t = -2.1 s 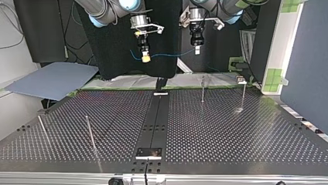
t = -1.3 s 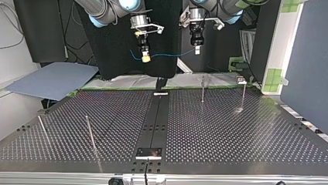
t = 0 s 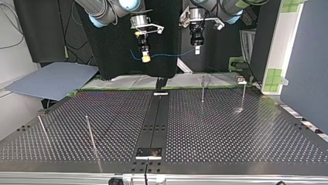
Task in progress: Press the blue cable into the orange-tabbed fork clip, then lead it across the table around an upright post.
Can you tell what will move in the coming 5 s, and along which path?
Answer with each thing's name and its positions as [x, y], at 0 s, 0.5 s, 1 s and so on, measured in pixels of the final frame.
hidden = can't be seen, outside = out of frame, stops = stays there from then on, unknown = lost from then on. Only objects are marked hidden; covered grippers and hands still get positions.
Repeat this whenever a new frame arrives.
blue cable: [168, 55] [168, 55] [168, 55] [168, 55] [168, 55] [169, 53] [170, 51] [172, 49] [171, 49] [166, 53] [166, 61]
robot's left gripper: [197, 53] [197, 53] [197, 53] [197, 53] [197, 53] [197, 53] [197, 50] [197, 50] [197, 50] [186, 53] [194, 60]
robot's right gripper: [147, 59] [147, 59] [147, 59] [147, 59] [147, 59] [147, 59] [151, 51] [151, 51] [151, 51] [149, 58] [145, 65]

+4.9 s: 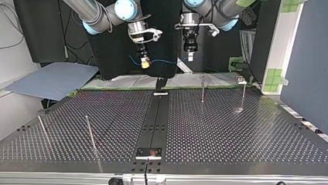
blue cable: [165, 61] [171, 62] [175, 63] [178, 64] [183, 65] [186, 68] [186, 71] [185, 74] [183, 76] stops
robot's left gripper: [191, 60] [204, 58] [207, 63] [208, 63] [210, 66] [215, 71] [215, 74] [214, 77] [214, 79] [216, 81] [218, 77]
robot's right gripper: [146, 64] [145, 67] [150, 64] [155, 65] [160, 67] [161, 71] [160, 76] [159, 76] [155, 78] stops

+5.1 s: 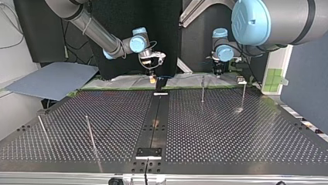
blue cable: [184, 77] [184, 77] [183, 76] [182, 76] [182, 77] [181, 77] [179, 80] [177, 84] stops
robot's left gripper: [218, 78] [219, 81] [219, 84] [218, 85] [218, 87] [217, 87] [216, 90] [216, 90] [214, 90] [216, 80] [213, 78]
robot's right gripper: [154, 80] [153, 79] [150, 80] [147, 78] [147, 80] [147, 80] [146, 84] [140, 89] stops

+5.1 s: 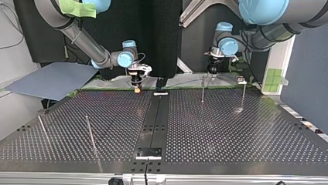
robot's left gripper: [212, 77] [209, 71] [212, 72] [208, 73] [205, 70] [206, 73] [207, 74] [204, 74] [198, 77] [196, 78] [193, 78]

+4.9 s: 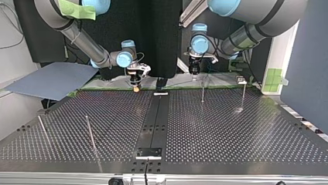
blue cable: [171, 84] [170, 85] [170, 85] [170, 85] [169, 86] [168, 87] [165, 93] [159, 101] [156, 108] [151, 115] [138, 121]
robot's left gripper: [193, 78] [193, 85] [193, 86] [192, 86] [192, 86] [187, 89] [181, 92] [176, 100] [178, 107] [177, 114] [173, 123]
robot's right gripper: [138, 88] [138, 88] [138, 88] [138, 87] [138, 87] [136, 89] [135, 94] [133, 102] [129, 111] [121, 120] [104, 130]

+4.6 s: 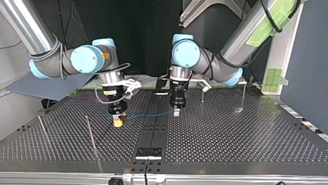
blue cable: [151, 115] [136, 122] [122, 128] [108, 133] [96, 133] [85, 131] [84, 135] [84, 139] [88, 132] [95, 131] [102, 130]
robot's left gripper: [177, 115] [172, 124] [162, 131] [146, 132] [135, 132] [126, 128] [123, 132] [112, 150] [118, 140] [119, 132] [124, 129]
robot's right gripper: [120, 121] [101, 131] [83, 134] [66, 136] [48, 136] [35, 136] [33, 134] [39, 128] [47, 123] [60, 113] [76, 99]

